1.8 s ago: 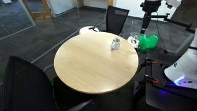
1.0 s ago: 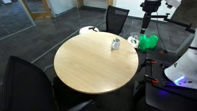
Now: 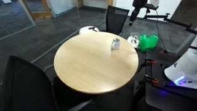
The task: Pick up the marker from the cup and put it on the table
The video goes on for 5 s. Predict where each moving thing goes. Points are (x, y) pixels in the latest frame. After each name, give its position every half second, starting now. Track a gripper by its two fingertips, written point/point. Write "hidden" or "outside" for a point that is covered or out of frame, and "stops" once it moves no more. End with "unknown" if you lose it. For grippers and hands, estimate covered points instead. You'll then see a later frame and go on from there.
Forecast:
gripper: (133, 20)/(130, 25) (127, 23)/(123, 28) (126, 27)/(122, 31) (126, 29)/(122, 33) (126, 30)/(122, 34) (123, 33)/(119, 37) (122, 35)/(117, 39) (119, 35)/(116, 38) (117, 37)/(115, 40) (118, 38)/(116, 40) (117, 39)/(116, 41)

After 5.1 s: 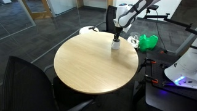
green-capped marker: (115, 43) (115, 43) (115, 43) (115, 43) (115, 42) (115, 38) (115, 32) (113, 38) (114, 49) (114, 55) (115, 59)
gripper: (117, 39)/(116, 41) (117, 39)/(116, 41) (117, 40)/(115, 42) (115, 41)/(115, 42) (115, 40)/(114, 41) (116, 35)/(115, 36) (115, 29)/(115, 30) (112, 33)/(111, 34) (111, 44)/(111, 46) (114, 54)/(114, 55) (114, 58)/(113, 60)

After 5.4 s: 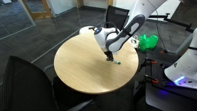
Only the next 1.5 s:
gripper: (112, 59)/(112, 61) (111, 57)/(110, 62) (111, 53)/(108, 60) (112, 50)/(110, 58)

